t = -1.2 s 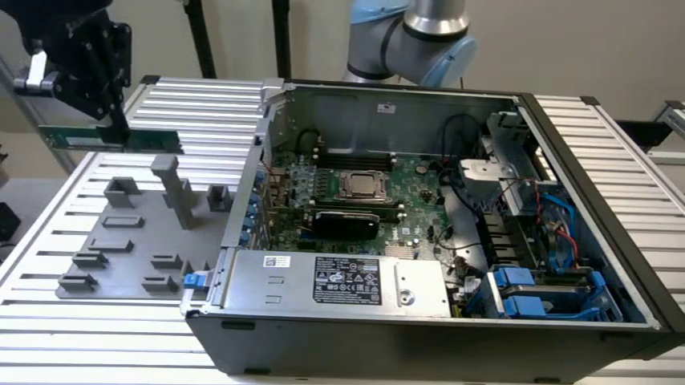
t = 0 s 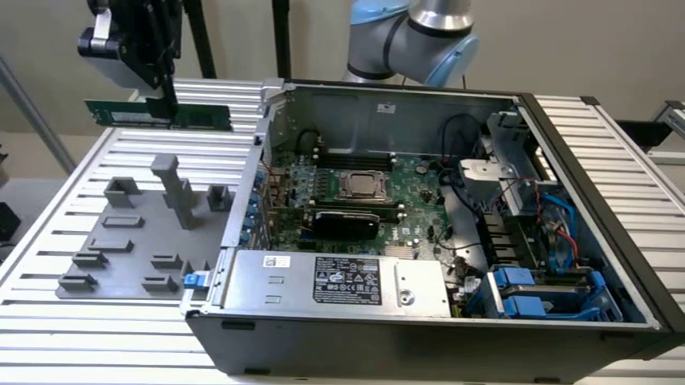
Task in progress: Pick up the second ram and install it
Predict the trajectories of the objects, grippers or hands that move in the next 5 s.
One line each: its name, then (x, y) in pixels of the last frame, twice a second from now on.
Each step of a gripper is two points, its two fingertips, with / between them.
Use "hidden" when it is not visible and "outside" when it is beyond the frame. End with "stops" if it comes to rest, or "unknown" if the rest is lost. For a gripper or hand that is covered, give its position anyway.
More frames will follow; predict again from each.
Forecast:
green RAM stick: (159, 115) (182, 113) (204, 110) (226, 107) (249, 106) (272, 106) (293, 106) (307, 107) (321, 107) (334, 108) (342, 109)
gripper: (171, 116)/(171, 116) (195, 114)/(195, 114) (217, 112)/(217, 112) (238, 109)/(238, 109) (260, 107)/(260, 107) (282, 107)/(282, 107) (303, 108)/(303, 108) (321, 109)/(321, 109) (333, 110)/(333, 110) (341, 110)/(341, 110) (348, 111)/(348, 111)

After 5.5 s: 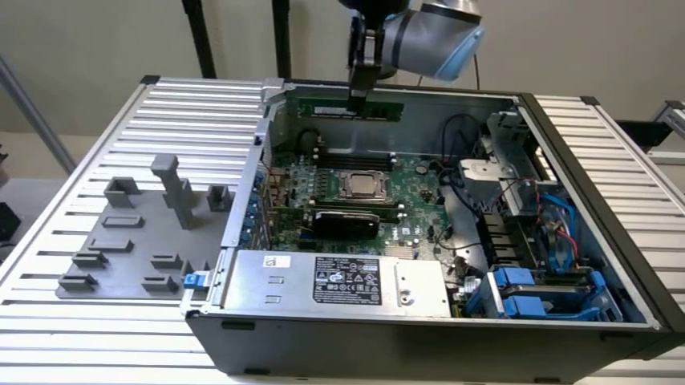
green RAM stick: (350, 110) (361, 114) (365, 119) (365, 124) (365, 124) (365, 124) (365, 124) (364, 126) (364, 128) (363, 133) (363, 137)
gripper: (356, 112)/(356, 112) (367, 117)/(367, 117) (370, 122)/(370, 122) (369, 126)/(369, 126) (369, 126)/(369, 126) (369, 126)/(369, 126) (369, 126)/(369, 126) (369, 127)/(369, 127) (367, 131)/(367, 131) (364, 135)/(364, 135) (363, 139)/(363, 139)

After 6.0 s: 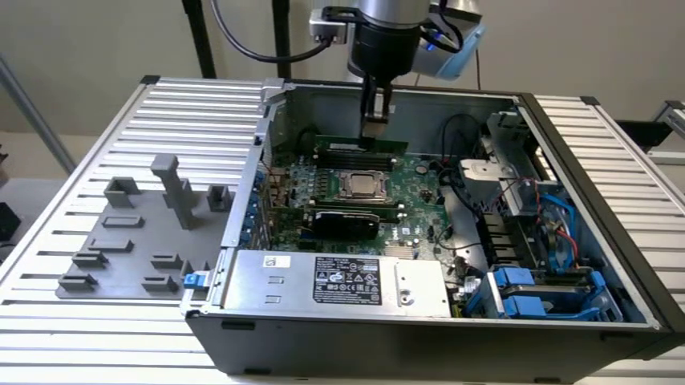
green RAM stick: (362, 147) (362, 151) (362, 156) (361, 161) (361, 166) (360, 170) (360, 173) (360, 178) (359, 183) (359, 187) (358, 192)
gripper: (365, 149)/(365, 149) (366, 154)/(366, 154) (365, 159)/(365, 159) (365, 163)/(365, 163) (364, 168)/(364, 168) (363, 172)/(363, 172) (363, 175)/(363, 175) (363, 182)/(363, 182) (363, 188)/(363, 188) (363, 192)/(363, 192) (362, 195)/(362, 195)

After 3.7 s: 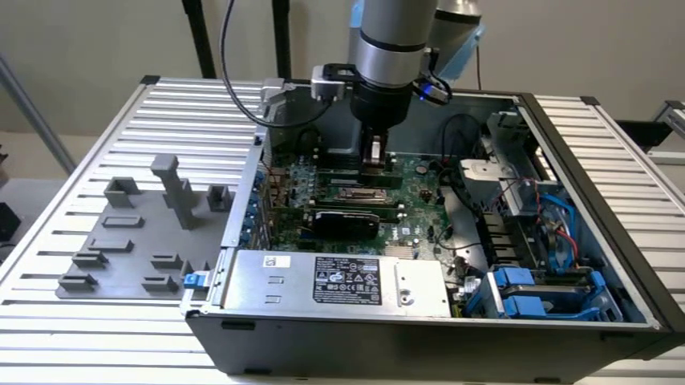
green RAM stick: (360, 180) (359, 184) (359, 189) (358, 194) (358, 198) stops
gripper: (363, 185)/(363, 185) (363, 190)/(363, 190) (362, 193)/(362, 193) (362, 196)/(362, 196) stops

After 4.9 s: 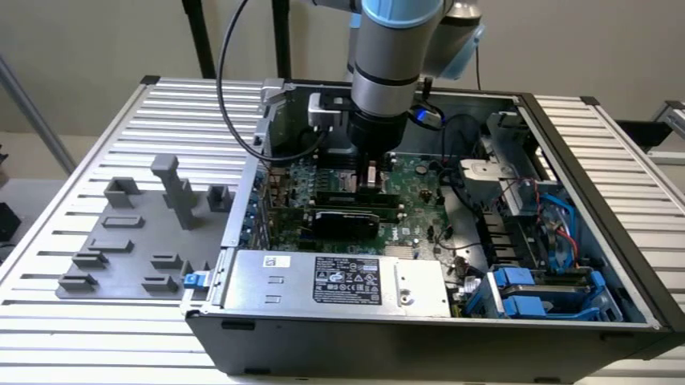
gripper: (360, 201)/(360, 201) (360, 201)/(360, 201) (360, 201)/(360, 201) (360, 202)/(360, 202) (360, 202)/(360, 202) (360, 203)/(360, 203) (360, 203)/(360, 203) (360, 203)/(360, 203) (361, 178)/(362, 218) (362, 171)/(363, 211) (361, 193)/(361, 193)

